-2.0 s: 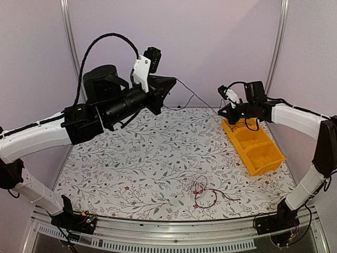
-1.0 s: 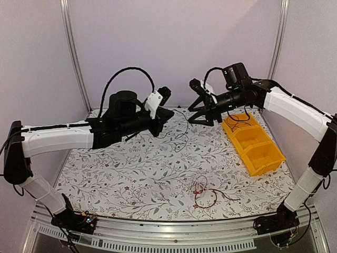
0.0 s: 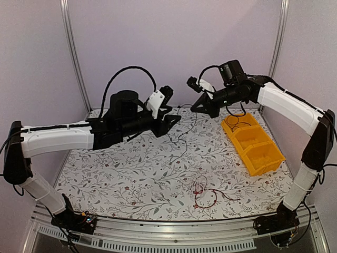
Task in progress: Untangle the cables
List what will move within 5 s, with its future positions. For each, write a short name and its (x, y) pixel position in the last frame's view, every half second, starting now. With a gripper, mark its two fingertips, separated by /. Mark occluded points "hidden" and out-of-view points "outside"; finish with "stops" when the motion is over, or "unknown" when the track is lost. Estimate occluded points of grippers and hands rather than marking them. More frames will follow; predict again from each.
black cable: (182, 132) (224, 90) (237, 101) (241, 113) (240, 121) stops
thick red cable: (212, 198) (212, 198) (212, 198) (212, 198) (212, 198) (212, 198) (212, 198) (212, 198) (212, 198) (212, 194) (213, 170)
robot's left gripper: (172, 110)/(181, 119) (172, 109)/(183, 120) (172, 110)/(182, 120) (172, 110)/(183, 121) (172, 111)/(183, 121) (173, 112)/(183, 122) (177, 118)/(187, 129) (192, 150)/(199, 160) (178, 168)/(188, 175) (169, 155)/(180, 160) (182, 152)/(190, 161)
robot's right gripper: (193, 110)/(193, 109) (231, 76)/(231, 76) (248, 81)/(248, 81) (250, 98)/(250, 98) (247, 119)/(247, 119) (245, 126)/(248, 123) (253, 108)/(258, 102) (226, 143)/(229, 136) (225, 193)/(222, 180) (230, 200)/(229, 192) (224, 157)/(224, 157)

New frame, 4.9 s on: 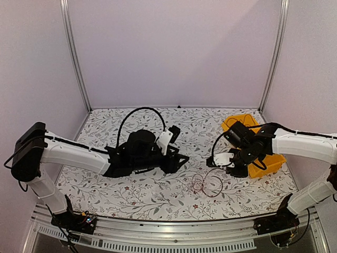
thick red cable: (214, 182) (208, 121) (214, 89) (238, 105) (250, 129) (255, 138) stops
thin red cable: (199, 183) (197, 175) (196, 169) (196, 168) (196, 168) (196, 168) (196, 168) (196, 168) (196, 168) (196, 168) (195, 165)
white cable: (198, 185) (199, 177) (199, 171) stops
thin white cable: (199, 187) (201, 180) (202, 176) stops
robot's left gripper: (178, 151)/(188, 159) (202, 147)/(208, 154) (197, 155)/(199, 158) (187, 138)/(193, 145) (178, 136)/(187, 143) (171, 132)/(181, 140) (171, 134)/(181, 141) (178, 155)/(186, 161) (183, 165)/(189, 168) (185, 169)/(190, 171) (189, 165)/(190, 166)
robot's right gripper: (227, 173)/(227, 172) (216, 136)/(216, 136) (233, 71)/(233, 70) (255, 105)/(256, 105) (263, 129)/(263, 129) (260, 136)/(261, 133) (255, 130)/(257, 125) (221, 152)/(222, 144) (207, 151)/(208, 144) (200, 162)/(201, 155) (201, 166)/(202, 160)

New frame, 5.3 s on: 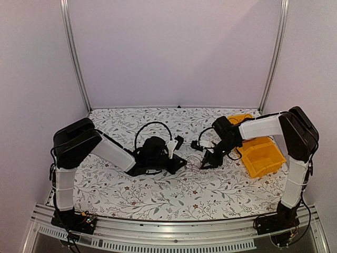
thin red cable: (194, 163) (177, 132) (170, 117) (173, 120) (177, 126) (178, 134) (179, 130) (181, 118) (182, 121) (182, 121) (188, 118)
robot's left gripper: (186, 162)/(186, 162) (160, 109)/(160, 109) (125, 79)/(125, 79) (150, 103)/(151, 103) (174, 113)/(174, 113) (173, 122)/(173, 122) (173, 122)/(173, 122) (171, 120)/(176, 126) (173, 125)/(179, 130) (171, 126)/(173, 127) (166, 127)/(166, 127)
robot's right gripper: (202, 168)/(203, 163) (201, 167)/(202, 162) (200, 166)/(202, 161) (203, 160)/(206, 152) (207, 124)/(210, 111) (183, 127)/(184, 113) (179, 125)/(179, 125) (183, 110)/(183, 110) (184, 111)/(184, 110) (188, 114)/(188, 114) (199, 95)/(199, 95)

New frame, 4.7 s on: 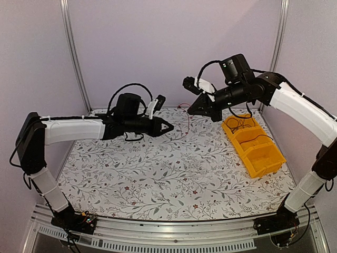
thin red cable: (182, 121) (190, 116) (210, 112) (230, 116) (245, 127) (249, 136) (249, 141) (247, 141) (244, 141) (243, 141) (247, 142)
robot's left gripper: (172, 128)/(172, 128) (165, 130)/(166, 130) (160, 123)/(167, 124) (159, 118)/(166, 119) stops
robot's right gripper: (188, 113)/(188, 113) (209, 88)/(209, 88) (230, 99)/(230, 99) (247, 103)/(247, 103) (253, 114)/(254, 114) (260, 132)/(260, 132) (264, 132)/(265, 131) (261, 131)/(266, 128) (241, 141)/(245, 136) (240, 142)/(241, 141) (251, 139)/(252, 139)

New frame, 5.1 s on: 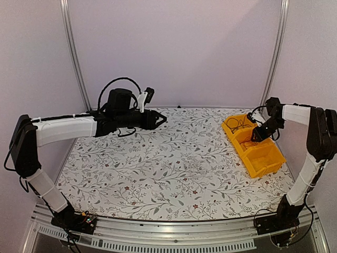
white cable: (196, 167) (196, 167) (196, 167) (196, 166) (196, 163) (196, 153) (201, 119) (213, 107) (221, 115) (244, 132) (262, 151)
robot's left gripper: (159, 118)/(166, 119) (168, 136)/(175, 137) (174, 159)/(185, 163) (176, 159)/(186, 162) (190, 154)/(199, 156) (190, 154)/(199, 156) (183, 152)/(190, 152) (178, 154)/(186, 155) (177, 123)/(187, 124) (169, 113)/(180, 118) (163, 122)/(175, 128)
robot's right gripper: (252, 140)/(255, 138) (242, 127)/(248, 121) (208, 161)/(211, 154) (203, 162)/(203, 162) (202, 158)/(202, 158) (200, 157)/(200, 157) (214, 96)/(214, 95) (223, 72)/(223, 71) (226, 100)/(226, 100) (248, 116)/(248, 115) (271, 135)/(271, 135)

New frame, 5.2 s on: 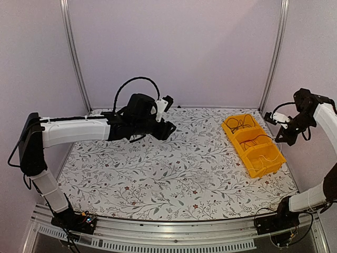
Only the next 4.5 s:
thin white cable: (201, 180) (201, 180) (201, 180) (201, 180) (201, 180) (200, 180) (199, 180) (195, 176) (189, 161) (186, 158)
robot's left gripper: (163, 122)/(175, 128) (164, 122)/(175, 129) (164, 122)/(176, 129) (169, 131)/(181, 139) (167, 133)/(179, 138) (160, 130)/(172, 131) (161, 130)/(172, 132) (161, 129)/(173, 131) (150, 125)/(165, 129) (165, 141)/(178, 146)
robot's right gripper: (276, 140)/(276, 140) (269, 155)/(271, 151) (262, 152)/(266, 145) (226, 167)/(227, 161) (207, 183)/(207, 177) (195, 190)/(195, 183) (190, 187)/(190, 182) (191, 177)/(191, 177) (185, 150)/(185, 150) (181, 148)/(181, 148)

